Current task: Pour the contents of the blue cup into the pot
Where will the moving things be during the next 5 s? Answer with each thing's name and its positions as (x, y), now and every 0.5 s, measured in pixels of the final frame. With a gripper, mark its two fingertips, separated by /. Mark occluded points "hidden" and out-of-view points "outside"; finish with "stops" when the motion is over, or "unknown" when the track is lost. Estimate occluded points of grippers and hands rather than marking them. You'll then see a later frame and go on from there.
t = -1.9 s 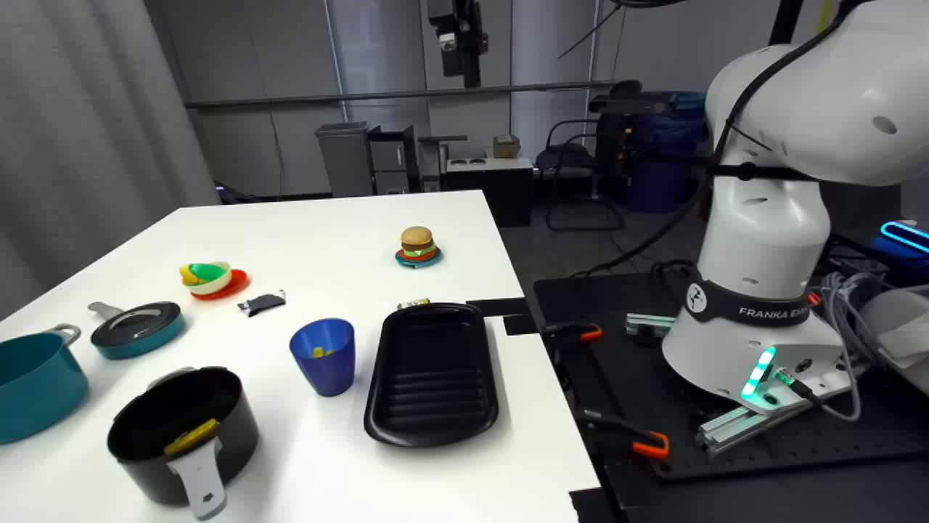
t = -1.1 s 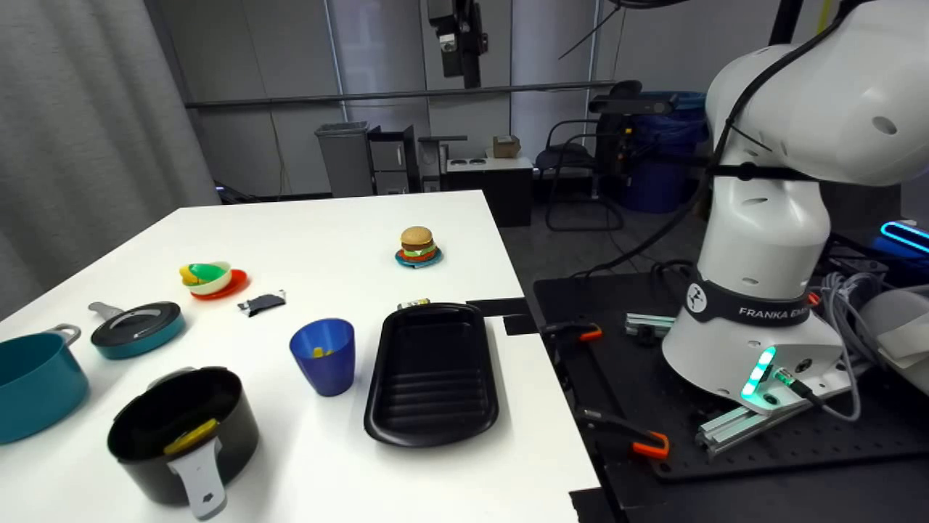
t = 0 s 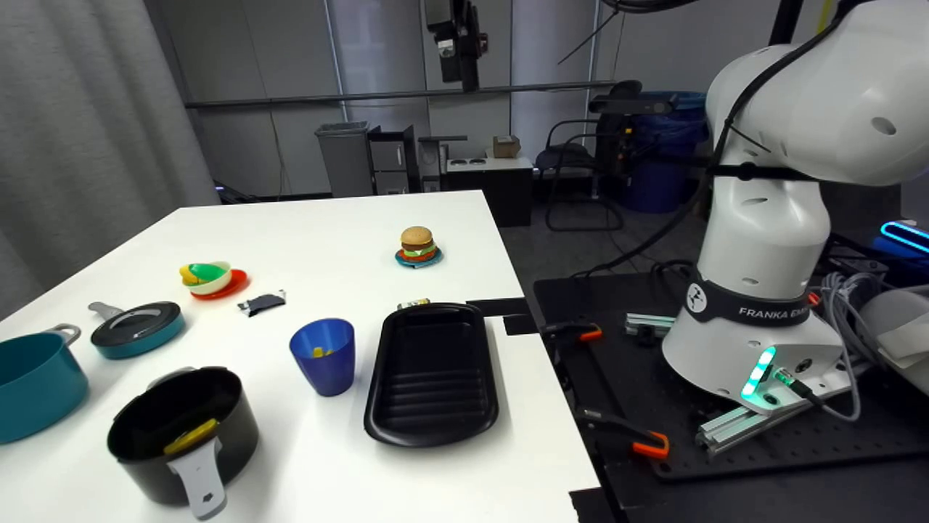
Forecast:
blue plastic cup: (324, 357) (324, 357) (324, 357) (324, 357) (324, 357) (324, 357) (324, 357) (324, 357) (323, 355) (317, 347) (310, 342)
yellow toy fries: (322, 359) (322, 359) (322, 359) (322, 359) (322, 359) (322, 359) (322, 359) (322, 359) (322, 357) (318, 349) (313, 342)
gripper: (471, 90)/(454, 83) (452, 108)/(436, 110) (431, 144)/(414, 156) (397, 167)/(375, 184) (378, 208)/(354, 232) (371, 243)/(349, 274) (370, 265)/(348, 299) (358, 282)/(338, 320) (346, 305)/(331, 333) (337, 319)/(333, 325) (324, 313)/(323, 315)

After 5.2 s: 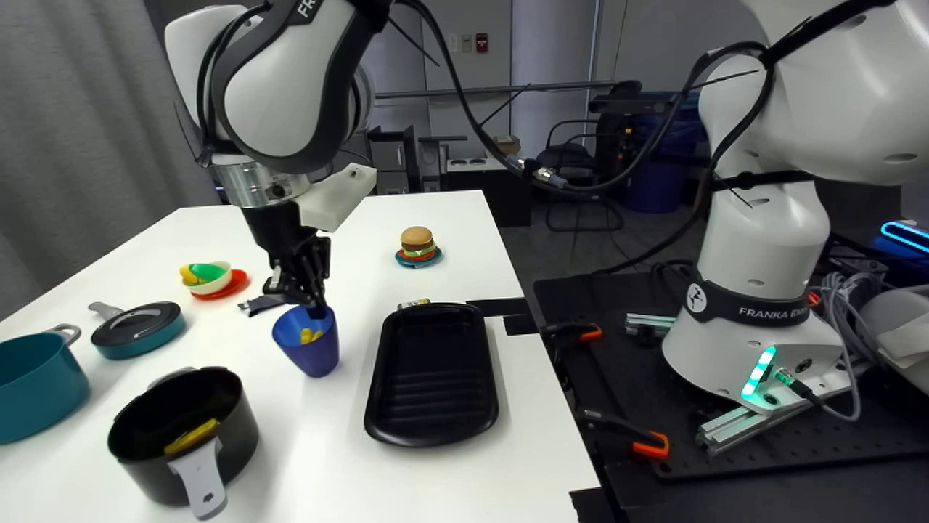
blue plastic cup: (306, 340) (263, 339) (241, 331) (220, 323) (203, 327) (187, 333) (177, 341) (188, 347) (200, 346) hidden hidden
yellow toy fries: (311, 340) (268, 339) (250, 333) (233, 327) (217, 333) (201, 341) (191, 343) (203, 349) (216, 353) hidden hidden
gripper: (321, 313)/(320, 315) (282, 310)/(280, 312) (237, 277)/(235, 279) (234, 282)/(232, 285) (221, 309)/(220, 312) (198, 302)/(197, 305) (180, 304)/(179, 308) (190, 309)/(190, 313) (210, 309)/(210, 313) (214, 310)/(214, 314) (195, 303)/(196, 307)

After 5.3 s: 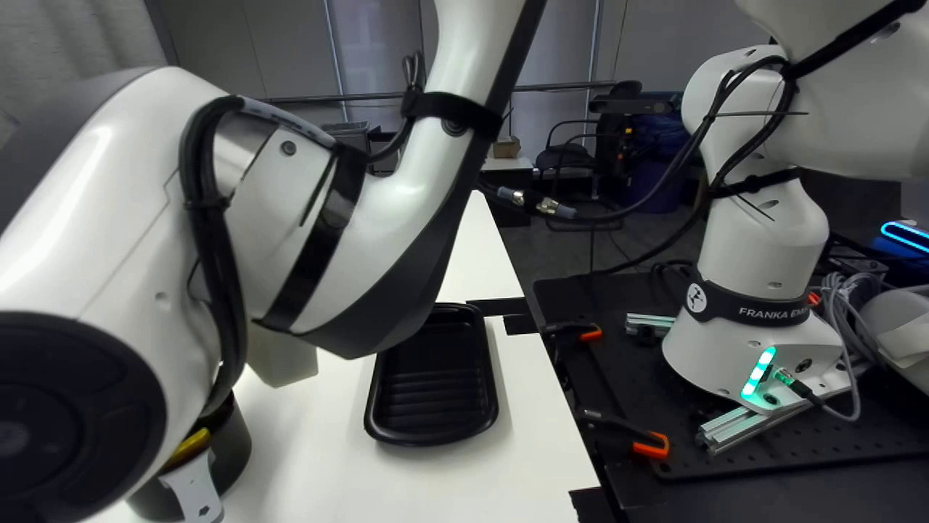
gripper: (184, 300)/(185, 304) (168, 298)/(169, 302) (138, 291)/(139, 296) (90, 281)/(91, 285) (67, 254)/(69, 259) (70, 243)/(72, 248) (67, 237)/(69, 242) (42, 232)/(44, 237) (41, 220)/(43, 225) (35, 213)/(37, 218) (60, 213)/(61, 218)

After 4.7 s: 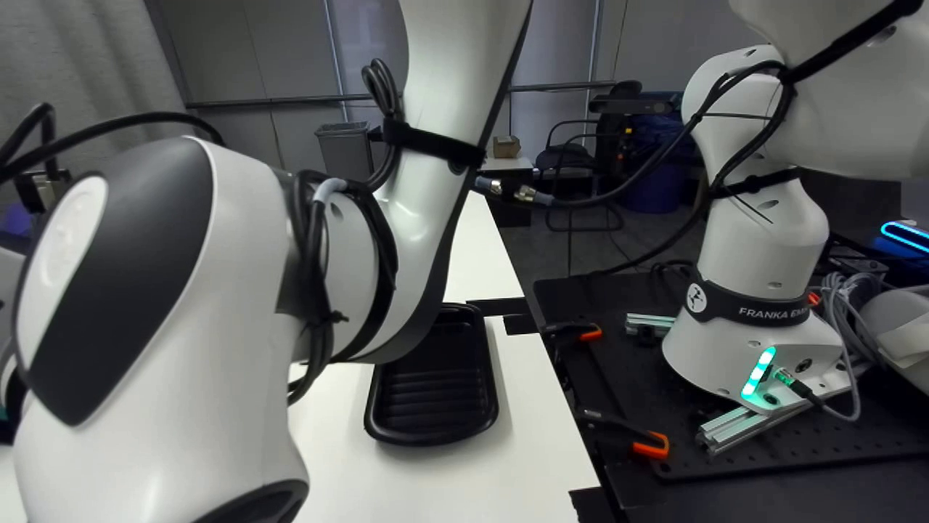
blue plastic cup: hidden hidden hidden hidden (140, 160) (159, 246) (195, 275) (226, 291) (242, 312) (248, 329) (251, 337)
gripper: (39, 211)/(41, 216) (84, 219)/(85, 223) (78, 166)/(77, 170) (125, 96)/(123, 99) (164, 139)/(161, 142) (188, 232)/(184, 235) (225, 250)/(221, 252) (260, 267)/(257, 269) (270, 293)/(267, 294) (280, 308)/(277, 310) (289, 306)/(272, 314)

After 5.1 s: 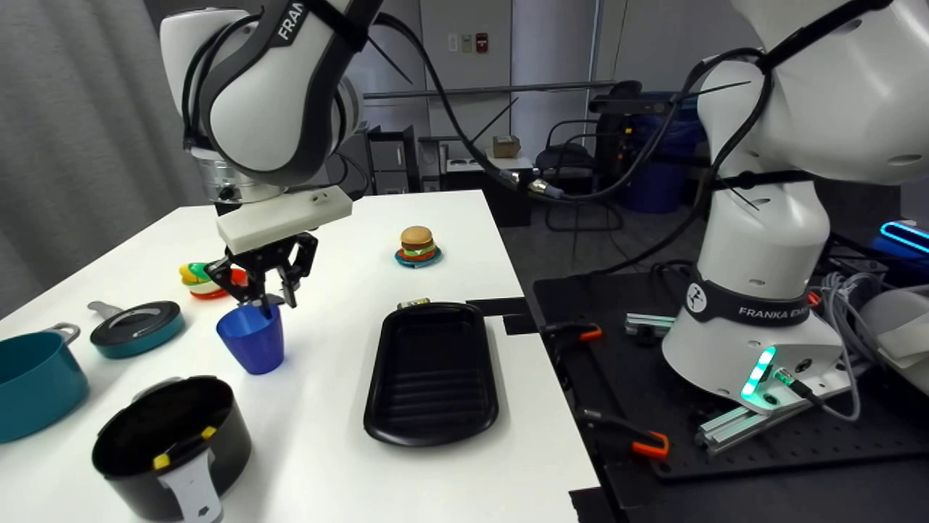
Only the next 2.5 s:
gripper: (290, 305)/(269, 315) (299, 289)/(244, 314) (290, 276)/(229, 307) (303, 257)/(245, 298) (322, 239)/(275, 285) (335, 232)/(295, 278)

